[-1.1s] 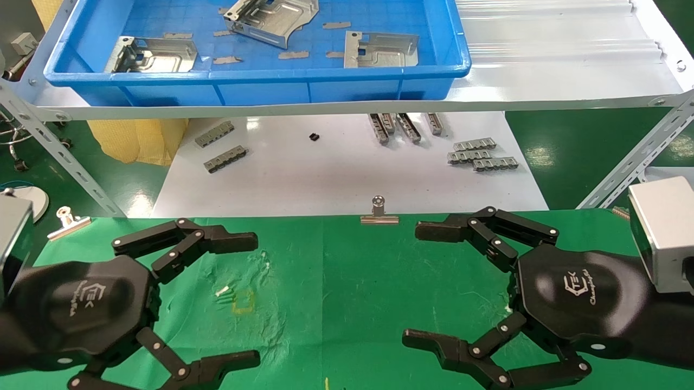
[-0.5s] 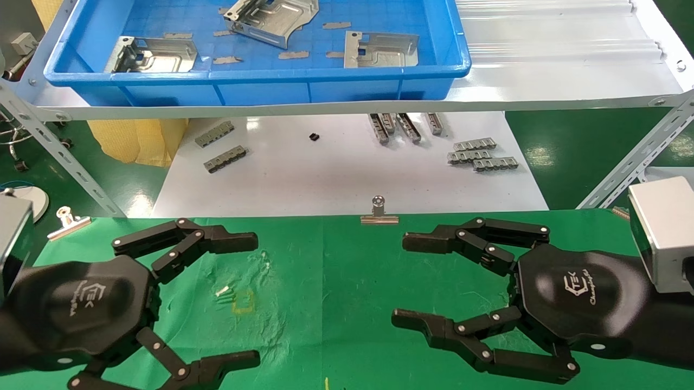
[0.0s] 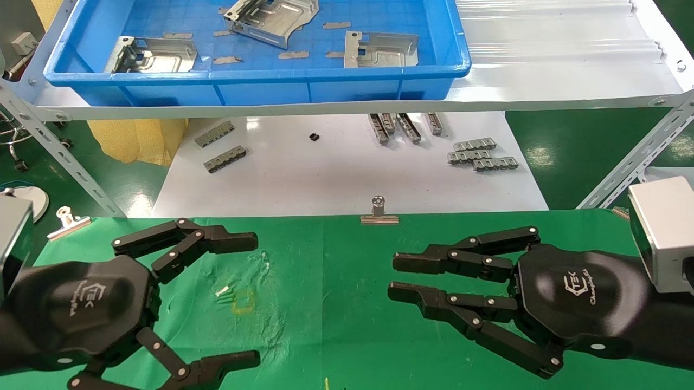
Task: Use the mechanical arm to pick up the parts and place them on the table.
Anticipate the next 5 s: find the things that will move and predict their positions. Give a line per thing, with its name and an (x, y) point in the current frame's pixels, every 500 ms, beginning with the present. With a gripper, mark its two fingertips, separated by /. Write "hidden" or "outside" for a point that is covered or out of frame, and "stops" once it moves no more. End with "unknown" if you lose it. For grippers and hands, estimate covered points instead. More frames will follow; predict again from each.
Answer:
stamped metal bracket: (273, 15) (273, 15) (273, 15) (273, 15) (273, 15) (274, 15) (278, 17) (281, 18) (284, 12) (295, 29) (277, 73)
left gripper: (257, 241)/(259, 358) (250, 216)/(256, 326) (249, 107)/(261, 178) (261, 0)/(277, 23) (263, 0)/(279, 19) (264, 0)/(278, 22) (264, 2)/(271, 16) (266, 1)/(268, 7) (268, 1)/(271, 4) (283, 10)/(288, 13) (275, 29)/(280, 36)
right gripper: (394, 261)/(388, 290) (391, 270)/(390, 280) (391, 271)/(390, 278) (391, 271)/(390, 278) (391, 271)/(390, 278) (392, 270)/(390, 279) (393, 265)/(389, 285) (399, 247)/(390, 309) (411, 234)/(399, 330) (416, 230)/(403, 337) (416, 230)/(403, 338)

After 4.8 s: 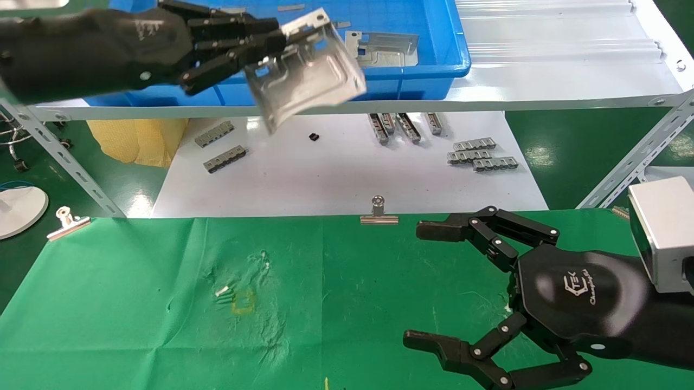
stamped metal bracket: (304, 70) (237, 78) (232, 149) (237, 269) (248, 327) (247, 304) (243, 294) stops
left gripper: (301, 25)/(306, 32) (236, 34)/(241, 41) (235, 105)/(238, 113) (243, 218)/(243, 233) (255, 281)/(252, 299) (252, 267)/(250, 280) (251, 251)/(250, 275) (246, 232)/(250, 277) (244, 218)/(255, 279) (251, 213)/(264, 283) (256, 214)/(267, 293)

